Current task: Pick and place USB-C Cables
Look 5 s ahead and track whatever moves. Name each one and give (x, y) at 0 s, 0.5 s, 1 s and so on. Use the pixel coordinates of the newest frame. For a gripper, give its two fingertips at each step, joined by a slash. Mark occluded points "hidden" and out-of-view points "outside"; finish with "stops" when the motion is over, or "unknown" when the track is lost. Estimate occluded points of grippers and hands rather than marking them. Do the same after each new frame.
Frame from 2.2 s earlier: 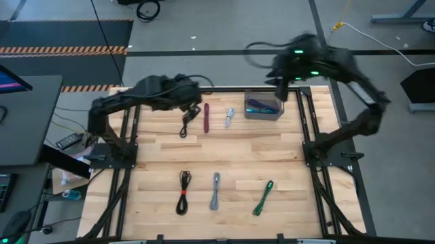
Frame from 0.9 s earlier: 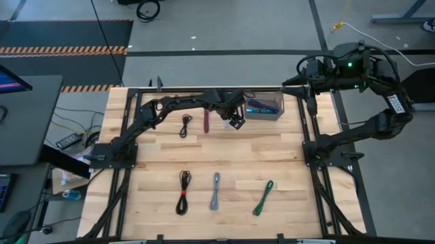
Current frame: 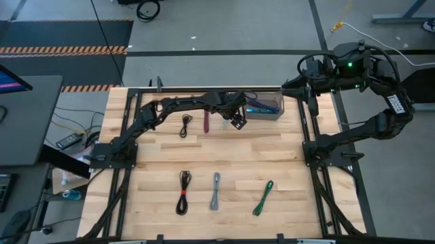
white coiled cable: (228, 117) (226, 117) (225, 117) (223, 118) (223, 119) hidden (252, 99) hidden hidden hidden hidden
gray plastic bin: (264, 105) (264, 105) (264, 105) (264, 105) (264, 105) (264, 105) (270, 104) stops
robot's left gripper: (231, 113)/(237, 119) (228, 115)/(233, 121) (223, 117)/(228, 124) (222, 111)/(227, 118) (219, 119)/(224, 126) (223, 123)/(224, 124) (246, 101)/(247, 102) (235, 104)/(235, 105) (222, 96)/(223, 97) (220, 96)/(221, 97) (216, 96)/(216, 97)
robot's right gripper: (282, 94)/(282, 88) (281, 94)/(281, 88) (282, 96)/(281, 90) (282, 97)/(281, 90) (282, 97)/(282, 91) (284, 97)/(283, 91) (284, 95)/(283, 89) (287, 91)/(287, 90) (294, 83)/(294, 83) (288, 75)/(288, 75) (282, 82)/(282, 82)

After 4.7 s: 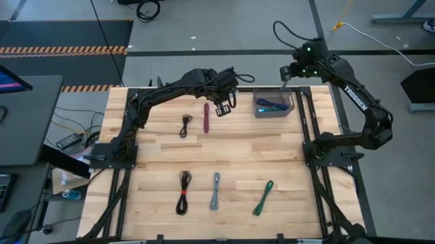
gray plastic bin: (273, 103) (273, 103) (273, 103) (272, 101) (266, 104) (259, 106) (253, 108) (252, 111) (249, 114) stops
robot's left gripper: (222, 95)/(223, 96) (206, 95)/(206, 96) (190, 80)/(191, 81) (179, 72)/(179, 73) stops
robot's right gripper: (287, 69)/(287, 69) (275, 99)/(275, 99) (266, 113)/(266, 113) (263, 99)/(263, 99) (248, 111)/(248, 111) (232, 112)/(232, 112) (247, 108)/(247, 108) (244, 116)/(244, 116) (235, 127)/(235, 127) (246, 116)/(246, 116) (261, 85)/(261, 85)

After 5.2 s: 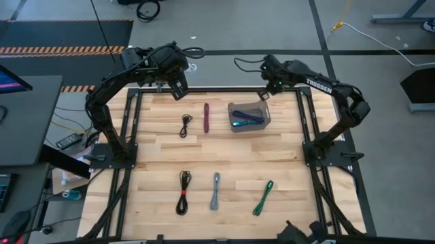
white coiled cable: (189, 68) (191, 70) (193, 72) (200, 78) (226, 98) (243, 114) (246, 121) (246, 125) stops
gray plastic bin: (249, 117) (246, 117) (242, 118) stops
robot's left gripper: (179, 73)/(180, 75) (179, 73)/(180, 75) (179, 74)/(180, 75) (188, 81)/(189, 82) (231, 100)/(232, 101) (237, 116)/(238, 117) (238, 114)/(239, 121) (207, 97)/(211, 103) (199, 98)/(205, 102) (196, 91)/(200, 97) (175, 107)/(177, 111)
robot's right gripper: (271, 91)/(271, 91) (270, 108)/(270, 108) (262, 119)/(262, 119) (262, 80)/(262, 80) (289, 62)/(289, 62) (281, 69)/(281, 69) (279, 70)/(279, 70) (278, 72)/(278, 72) (278, 77)/(278, 77) (282, 77)/(282, 77) (282, 74)/(282, 74)

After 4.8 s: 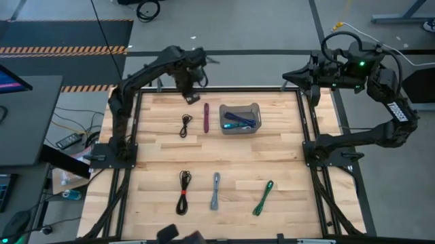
small black coiled cable: (185, 126) (185, 126) (185, 126) (185, 126) (185, 126) (185, 126) (185, 127) (184, 129) (192, 124) (210, 113) (229, 102)
robot's left gripper: (187, 93)/(189, 97) (181, 118)/(182, 123) (189, 108)/(189, 114) (187, 107)/(187, 113) (186, 111)/(186, 117) (187, 112)/(187, 117) (187, 113)/(187, 117) (187, 116)/(187, 120) (186, 117)/(186, 118) (199, 108)/(199, 108) (227, 93)/(227, 93)
robot's right gripper: (283, 76)/(283, 76) (277, 70)/(277, 70) (266, 71)/(266, 71) (266, 68)/(266, 68) stops

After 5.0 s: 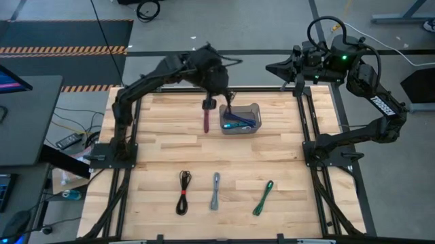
small black coiled cable: (229, 102) (233, 105) (237, 109) (243, 107) (234, 92) (224, 81) (219, 80) (219, 80) (219, 80) (220, 81) (222, 83)
robot's left gripper: (227, 93)/(227, 93) (234, 109)/(234, 109) (237, 99)/(237, 99) (240, 96)/(240, 96) (234, 73)/(234, 73) (211, 70)/(211, 70) (209, 70)/(209, 70) (209, 69)/(209, 69) (210, 70)/(210, 70) (210, 71)/(210, 71) (212, 74)/(212, 74)
robot's right gripper: (266, 67)/(266, 67) (266, 74)/(266, 74) (265, 77)/(265, 77) (270, 76)/(270, 76) (278, 87)/(278, 87) (249, 83)/(249, 82) (230, 92)/(232, 89) (233, 92)/(235, 86) (225, 93)/(227, 87) (223, 91)/(224, 87) (224, 90)/(224, 90)

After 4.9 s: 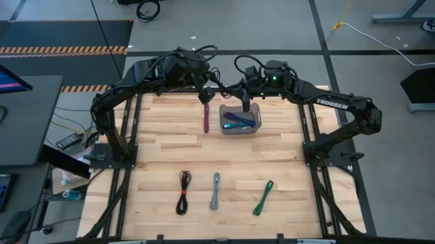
small black coiled cable: (220, 83) (229, 81) (237, 79) (248, 99) (247, 110) (239, 115) (238, 116) (238, 119) stops
robot's left gripper: (212, 74)/(212, 74) (213, 83)/(214, 83) (218, 82)/(218, 84) (199, 81)/(203, 90) (192, 85)/(195, 93) (192, 85)/(196, 93) (192, 85)/(196, 93) (192, 85)/(196, 93) (186, 87)/(190, 95) (184, 88)/(189, 93) (204, 110)/(210, 112)
robot's right gripper: (224, 90)/(224, 90) (240, 83)/(240, 82) (245, 84)/(245, 84) (252, 97)/(252, 97) (254, 117)/(254, 116) (244, 114)/(244, 114) (245, 115)/(245, 115) (243, 116)/(244, 115) (239, 109)/(240, 105) (259, 85)/(259, 78) (301, 80)/(301, 73)

